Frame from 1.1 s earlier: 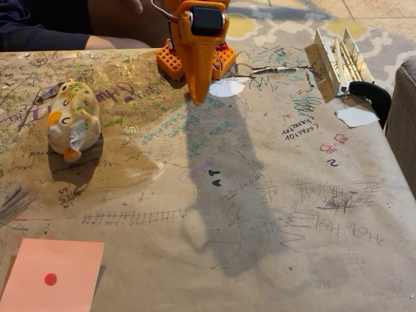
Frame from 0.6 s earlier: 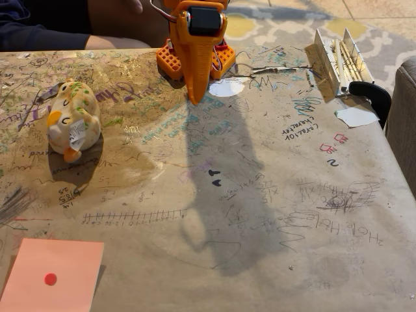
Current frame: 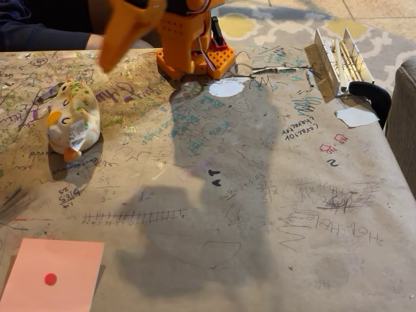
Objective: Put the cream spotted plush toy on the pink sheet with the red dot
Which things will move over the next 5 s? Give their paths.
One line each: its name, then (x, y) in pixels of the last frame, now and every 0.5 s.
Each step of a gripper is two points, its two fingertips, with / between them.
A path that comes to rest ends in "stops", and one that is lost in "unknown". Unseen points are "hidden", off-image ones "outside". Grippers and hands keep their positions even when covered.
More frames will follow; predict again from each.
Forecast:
cream spotted plush toy: (73, 120) (73, 120) (73, 120) (73, 120) (74, 123) (72, 125) (87, 106) (116, 79) hidden hidden (77, 208)
orange robot gripper: (105, 72)/(103, 66) (84, 80)/(77, 72) (77, 91)/(94, 76) (60, 101)/(81, 82) (55, 122)/(75, 99) (57, 129)/(73, 109) (76, 107)/(85, 95) (110, 74)/(116, 66) outside outside (132, 56)/(137, 44)

